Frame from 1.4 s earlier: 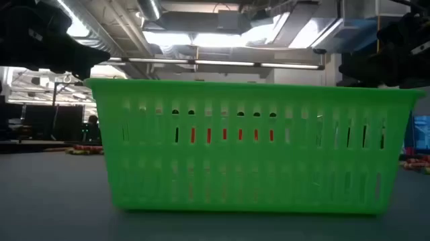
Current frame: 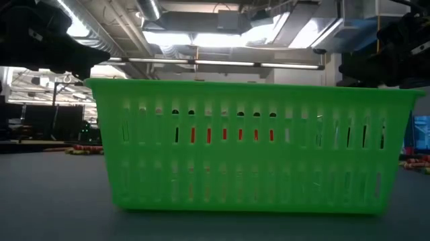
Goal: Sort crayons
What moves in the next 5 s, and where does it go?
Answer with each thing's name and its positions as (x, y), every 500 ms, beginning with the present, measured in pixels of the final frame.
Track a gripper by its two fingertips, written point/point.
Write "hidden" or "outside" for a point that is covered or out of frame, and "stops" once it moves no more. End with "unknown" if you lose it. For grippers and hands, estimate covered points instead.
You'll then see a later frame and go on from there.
robot's left gripper: (109, 56)/(109, 56) (109, 57)/(109, 57) (109, 56)/(109, 56) (110, 30)/(110, 30) (114, 23)/(114, 23) (115, 12)/(115, 12) (115, 12)/(115, 12) (118, 20)/(118, 20) (116, 16)/(116, 16) (116, 15)/(116, 15) (115, 12)/(115, 12)
robot's right gripper: (341, 65)/(340, 65) (341, 65)/(340, 65) (341, 65)/(340, 65) (339, 43)/(338, 43) (327, 49)/(328, 49) (303, 73)/(304, 73) (297, 116)/(298, 115) (295, 140)/(294, 137) (295, 153)/(293, 149) (294, 151)/(294, 151) (279, 121)/(279, 121)

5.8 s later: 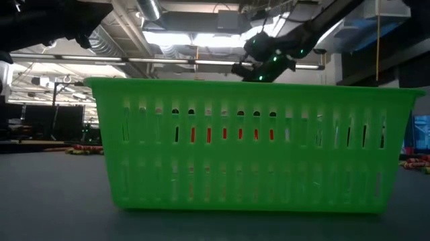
robot's right gripper: (230, 107)/(230, 107) (228, 120)/(228, 120) (225, 127)/(227, 126) (250, 104)/(253, 103) (282, 118)/(286, 117) (286, 139)/(289, 139) (286, 150)/(289, 149) (288, 153)/(291, 153) (289, 155)/(290, 155) (270, 118)/(271, 118) (230, 96)/(231, 97)

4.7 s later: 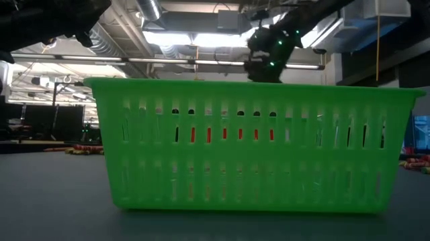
robot's left gripper: (111, 2)/(111, 2) (111, 2)/(111, 2) (111, 2)/(111, 2) (111, 2)/(111, 2) (111, 2)/(111, 2) (114, 11)/(114, 11) (115, 13)/(115, 13) (115, 12)/(115, 12) stops
robot's right gripper: (252, 100)/(252, 100) (227, 114)/(228, 114) (228, 131)/(229, 131) (229, 123)/(232, 123) (255, 94)/(258, 95) (276, 113)/(278, 113) (279, 133)/(282, 133) (286, 151)/(290, 150) (286, 154)/(286, 154) (266, 120)/(266, 120) (229, 108)/(229, 108)

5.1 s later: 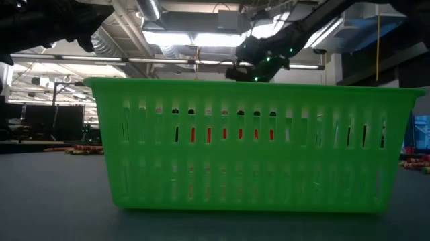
robot's right gripper: (228, 113)/(228, 113) (229, 126)/(230, 126) (230, 113)/(233, 112) (262, 104)/(264, 103) (291, 130)/(294, 129) (302, 148)/(305, 147) (303, 155)/(305, 154) (301, 151)/(301, 150) (268, 116)/(269, 116) (237, 93)/(237, 93) (230, 119)/(230, 119)

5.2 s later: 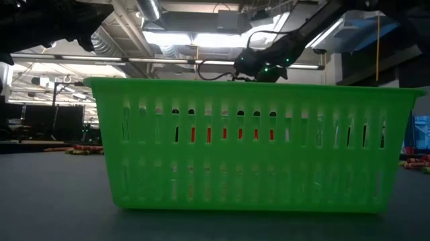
robot's right gripper: (229, 123)/(230, 123) (241, 109)/(244, 110) (282, 120)/(285, 119) (299, 142)/(303, 141) (300, 155)/(303, 154) (295, 150)/(295, 150) (260, 114)/(261, 114) (224, 113)/(224, 113) (223, 125)/(223, 125) (223, 116)/(226, 116) (259, 89)/(260, 90)

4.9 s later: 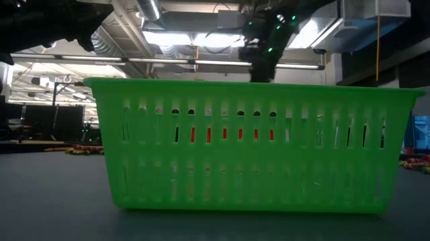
robot's right gripper: (251, 91)/(253, 92) (288, 115)/(288, 115) (322, 140)/(320, 138) (322, 151)/(318, 148) (329, 151)/(325, 149) (329, 153)/(324, 151) (326, 154)/(321, 152) (325, 155)/(320, 154) (318, 155)/(318, 155) (319, 137)/(318, 137) (279, 98)/(279, 98)

